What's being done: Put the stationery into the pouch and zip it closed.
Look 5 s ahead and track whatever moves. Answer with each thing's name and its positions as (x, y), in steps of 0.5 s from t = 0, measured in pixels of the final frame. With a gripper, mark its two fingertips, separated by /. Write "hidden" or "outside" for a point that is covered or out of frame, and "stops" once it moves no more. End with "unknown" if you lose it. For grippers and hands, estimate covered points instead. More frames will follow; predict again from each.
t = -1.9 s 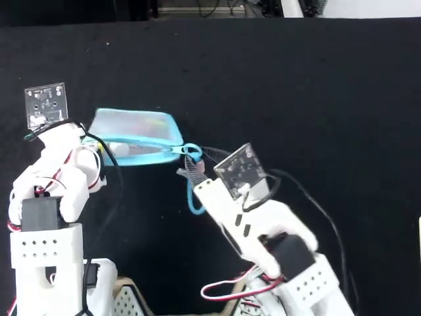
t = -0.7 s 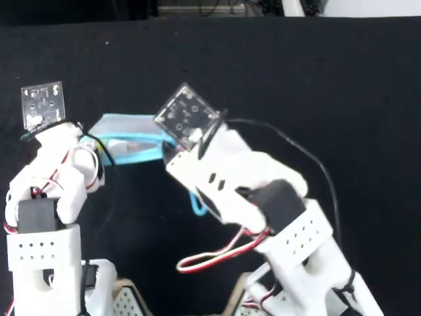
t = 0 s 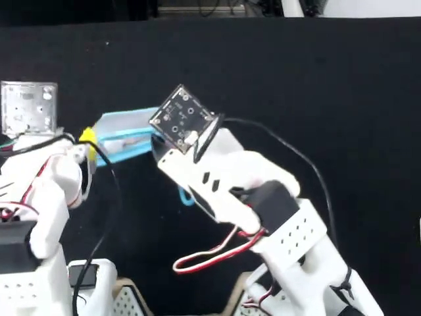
clear pouch with blue zipper: (132, 135) (119, 129) (114, 127) (111, 126) (114, 125) (120, 120) (109, 118) (108, 125) (109, 123) (105, 115) (106, 114)
left gripper: (71, 130)/(90, 127) (80, 141)/(95, 147) (83, 139)/(100, 142) (82, 136)/(102, 133) (82, 136)/(101, 135) (78, 129)/(99, 128) (101, 137)/(121, 137) (118, 149)/(142, 153) (131, 149)/(158, 157) (118, 140)/(146, 146) (98, 135)/(126, 136)
right gripper: (152, 134)/(159, 128) (151, 131)/(158, 124) (151, 137)/(157, 130) (149, 140)/(155, 133) (132, 155)/(137, 148) (120, 163)/(124, 155) (134, 136)/(141, 129) (134, 137)/(141, 130) (141, 132)/(147, 125) stops

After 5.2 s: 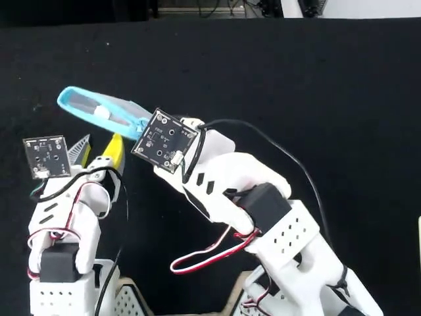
clear pouch with blue zipper: (107, 114) (110, 123) (112, 113) (109, 103) (139, 115) (168, 128) (197, 140) (218, 136) (223, 143) (212, 143) (197, 139)
left gripper: (90, 134)/(118, 132) (127, 147)/(154, 153) (134, 132)/(160, 137) (123, 128)/(151, 132) (123, 134)/(151, 139) (124, 139)/(151, 147) (124, 145)/(151, 155) (150, 142)/(177, 155) (167, 144)/(202, 172) (165, 149)/(194, 174) (158, 155)/(179, 171)
right gripper: (143, 132)/(149, 124) (145, 128)/(151, 120) (157, 118)/(164, 111) (157, 118)/(164, 111) (153, 122)/(160, 116) (149, 127)/(155, 120) (145, 131)/(151, 124) (177, 135)/(185, 127) (197, 143)/(205, 135) (195, 143)/(203, 135) (189, 142)/(197, 134)

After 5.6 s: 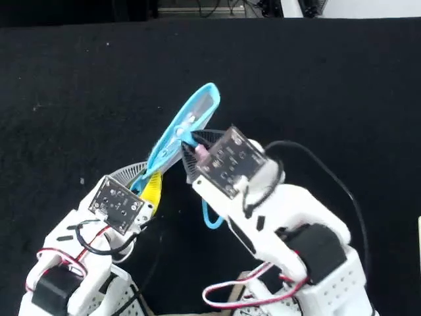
clear pouch with blue zipper: (180, 135) (184, 140) (176, 139) (162, 135) (152, 131) (147, 129) stops
left gripper: (150, 162)/(160, 169) (155, 158)/(178, 172) (152, 158)/(169, 168) (141, 160)/(153, 163) (133, 159)/(147, 159) (130, 158)/(145, 158) stops
right gripper: (182, 141)/(190, 132) (183, 144)/(191, 135) (182, 147)/(190, 139) (171, 158)/(182, 140) (153, 174)/(171, 142) (136, 164)/(156, 131) (142, 157)/(168, 127) (140, 155)/(166, 125) (138, 154)/(153, 136) (143, 149)/(153, 136) (144, 142)/(154, 129)

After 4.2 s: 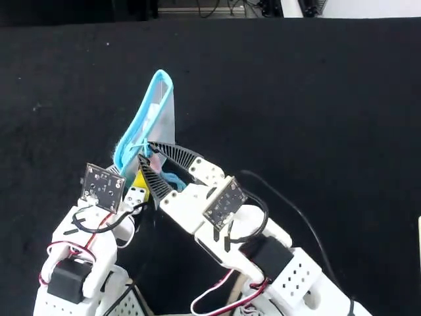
clear pouch with blue zipper: (147, 128) (147, 128) (145, 128) (147, 128) (151, 129) (165, 132) (171, 134) (176, 136) (176, 136) (176, 136) (157, 130)
left gripper: (130, 158)/(144, 158) (130, 158)/(145, 157) (129, 157)/(143, 157) (130, 158)/(144, 157) (133, 159)/(147, 158) (146, 161)/(157, 163) (148, 161)/(159, 164) (150, 162)/(161, 166) (151, 162)/(162, 165) (150, 162)/(161, 166) (136, 158)/(147, 160)
right gripper: (138, 154)/(147, 142) (147, 145)/(157, 133) (142, 141)/(152, 127) (146, 138)/(155, 128) (156, 132)/(164, 124) (188, 112)/(197, 103) (207, 98)/(216, 90) (226, 84)/(234, 78) (229, 80)/(238, 73) (228, 85)/(249, 76) (228, 104)/(243, 99)

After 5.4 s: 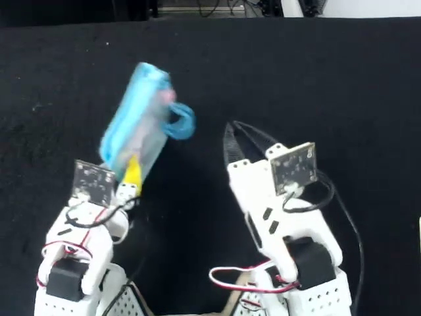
clear pouch with blue zipper: (137, 124) (92, 114) (77, 105) (75, 105) (88, 99) (120, 93) (150, 121) (180, 149) (192, 161) stops
left gripper: (123, 154)/(134, 154) (86, 144)/(95, 142) (72, 134)/(81, 131) (68, 124)/(77, 122) (80, 109)/(88, 108) (100, 101)/(108, 101) (96, 117)/(107, 118) (92, 134)/(105, 135) (90, 158)/(102, 159) (92, 180)/(99, 180) (89, 187)/(95, 187)
right gripper: (228, 122)/(234, 121) (227, 144)/(232, 143) (225, 153)/(229, 152) (224, 155)/(229, 154) (224, 155)/(229, 154) (224, 155)/(229, 154) (224, 155)/(229, 154) (224, 155)/(229, 154) (225, 157)/(229, 156) stops

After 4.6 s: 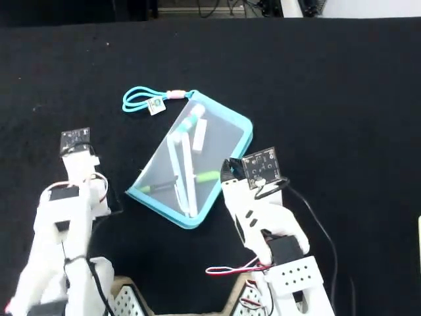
left gripper: (92, 182)/(99, 182) (88, 189)/(94, 189) (101, 197)/(107, 197) (107, 209)/(112, 211) stops
right gripper: (225, 159)/(230, 158) (225, 159)/(230, 158) (225, 159)/(230, 158) (229, 163)/(234, 161) (250, 177)/(255, 176) (265, 189)/(270, 187) (267, 192)/(272, 190) (266, 192)/(271, 190) (268, 182)/(274, 181) (272, 170)/(277, 169) (270, 185)/(275, 184)

